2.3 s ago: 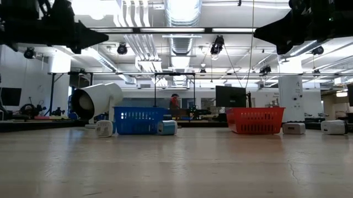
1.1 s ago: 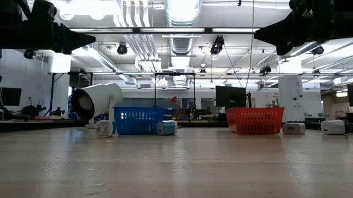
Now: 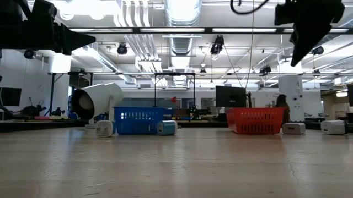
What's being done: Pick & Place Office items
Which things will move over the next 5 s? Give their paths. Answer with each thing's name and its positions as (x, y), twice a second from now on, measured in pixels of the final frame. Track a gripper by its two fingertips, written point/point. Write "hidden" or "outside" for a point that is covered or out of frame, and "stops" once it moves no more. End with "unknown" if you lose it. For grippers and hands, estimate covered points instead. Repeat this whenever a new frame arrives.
white USB charger: (333, 127) (333, 127) (333, 127) (332, 127) (331, 127) (327, 127) (324, 127) (316, 120) (289, 73) (263, 16) (268, 21)
robot's right gripper: (294, 63)/(292, 65) (326, 91)/(322, 91) (333, 106)/(330, 105) (340, 117)/(337, 115) (349, 129)/(345, 125) (331, 128)/(331, 125) (325, 129)/(326, 125) (325, 129)/(325, 126) (283, 79)/(283, 81) (262, 10)/(259, 15) (270, 17)/(267, 22)

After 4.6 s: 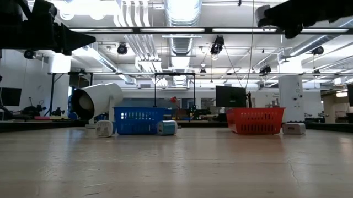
white USB charger: (264, 15) (269, 22) (269, 27) (267, 31) (215, 48) (157, 74) hidden hidden hidden hidden hidden
robot's left gripper: (95, 40)/(95, 40) (95, 37)/(95, 37) (95, 35)/(95, 34) (94, 32)/(94, 32) (94, 30)/(94, 30) (94, 30)/(94, 30) (94, 31)/(94, 31) (95, 32)/(95, 32) (95, 33)/(95, 33) (95, 32)/(95, 32) (96, 35)/(96, 35)
robot's right gripper: (264, 15)/(262, 19) (270, 19)/(267, 23) (269, 27)/(267, 31) (269, 30)/(267, 33) (226, 42)/(227, 44) (156, 72)/(158, 73) (147, 106)/(150, 105) (159, 67)/(162, 69) (236, 19)/(234, 23) (269, 20)/(268, 21) (270, 24)/(270, 25)

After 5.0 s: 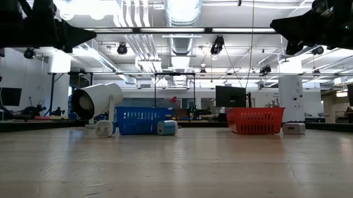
blue and white USB charger: (105, 128) (105, 128) (105, 128) (105, 128) (105, 128) (105, 128) (105, 128) (107, 128) (114, 128) (119, 129) (120, 129)
robot's left gripper: (96, 35)/(96, 35) (97, 35)/(97, 35) (97, 35)/(96, 35) (102, 31)/(102, 31) (101, 74)/(98, 71) (103, 110)/(90, 110) (108, 123)/(96, 127) (111, 124)/(99, 129) (111, 124)/(103, 127) (113, 121)/(108, 121) (122, 109)/(125, 99)

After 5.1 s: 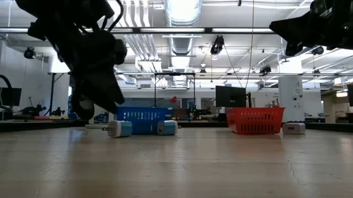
blue and white USB charger: (120, 129) (120, 129) (121, 129) (117, 108) (112, 78) (89, 52) (87, 51) (114, 50) (134, 94) (143, 112) (143, 112)
robot's left gripper: (118, 112)/(122, 103) (115, 118)/(124, 111) (120, 134)/(129, 134) (116, 127)/(118, 128) (114, 83)/(114, 79) (93, 55)/(90, 49) (90, 55)/(87, 48) (112, 52)/(114, 49) (143, 104)/(144, 104) (145, 106)/(145, 106) (148, 32)/(149, 25)

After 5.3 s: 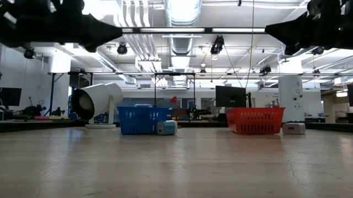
white USB charger: (294, 128) (294, 128) (294, 128) (294, 128) (294, 128) (294, 128) (294, 128) (294, 128) (294, 128) (293, 127) (284, 111)
robot's left gripper: (123, 33)/(123, 30) (108, 37)/(108, 36) (108, 45)/(108, 45) (109, 46)/(109, 46) (109, 45)/(109, 45) (109, 41)/(109, 41) stops
robot's right gripper: (265, 29)/(264, 30) (264, 31)/(264, 31) (264, 28)/(264, 29) (264, 28)/(263, 29) (262, 24)/(262, 25) (278, 44)/(278, 45) (296, 76)/(297, 80) (302, 104)/(307, 102) (293, 118)/(298, 115) (295, 132)/(298, 127) (296, 129)/(297, 125)

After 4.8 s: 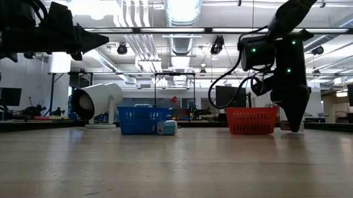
white USB charger: (292, 126) (273, 90) (264, 53) (271, 27) (269, 37) (233, 26) (167, 57) (147, 91) (153, 113) hidden hidden
robot's left gripper: (109, 40)/(109, 39) (109, 40)/(109, 39) (109, 40)/(109, 39) (109, 40)/(109, 39) (109, 40)/(109, 39) (109, 40)/(109, 40) (109, 40)/(109, 40) (109, 40)/(109, 40) (109, 41)/(109, 40) (109, 43)/(110, 43) (117, 58)/(117, 58)
robot's right gripper: (294, 130)/(297, 126) (298, 118)/(299, 116) (256, 32)/(251, 42) (274, 26)/(266, 37) (278, 37)/(269, 48) (234, 25)/(232, 33) (169, 56)/(172, 57) (148, 90)/(150, 90) (152, 92)/(157, 93) (187, 21)/(185, 28) (239, 41)/(239, 41)

